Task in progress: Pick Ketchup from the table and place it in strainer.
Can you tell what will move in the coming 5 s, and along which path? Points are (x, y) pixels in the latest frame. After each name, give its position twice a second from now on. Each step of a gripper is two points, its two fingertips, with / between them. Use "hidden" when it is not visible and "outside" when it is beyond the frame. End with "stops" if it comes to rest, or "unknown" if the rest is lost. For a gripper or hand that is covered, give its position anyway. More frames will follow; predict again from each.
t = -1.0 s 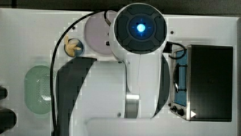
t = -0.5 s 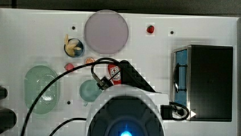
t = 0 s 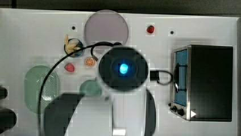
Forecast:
red ketchup bottle: hidden (116, 76) (116, 76) (116, 76) (118, 75) (117, 74) hidden (109, 62) (78, 71) (45, 84) (34, 85)
gripper: (126, 91)/(107, 74) (132, 82)/(113, 76) (131, 71)/(113, 72) (124, 73)/(109, 75) (126, 79)/(111, 81) (124, 78)/(113, 79) (125, 80)/(114, 81) (121, 68)/(105, 69) (82, 79)/(66, 80) (51, 91)/(36, 91) (36, 91)/(22, 90)

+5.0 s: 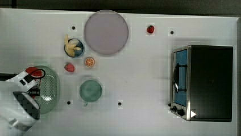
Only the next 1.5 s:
red ketchup bottle: (33, 85) (48, 84) stops
gripper: (36, 91)/(22, 90) (47, 92)/(29, 89) (50, 87)/(31, 84) (81, 74)/(60, 63)

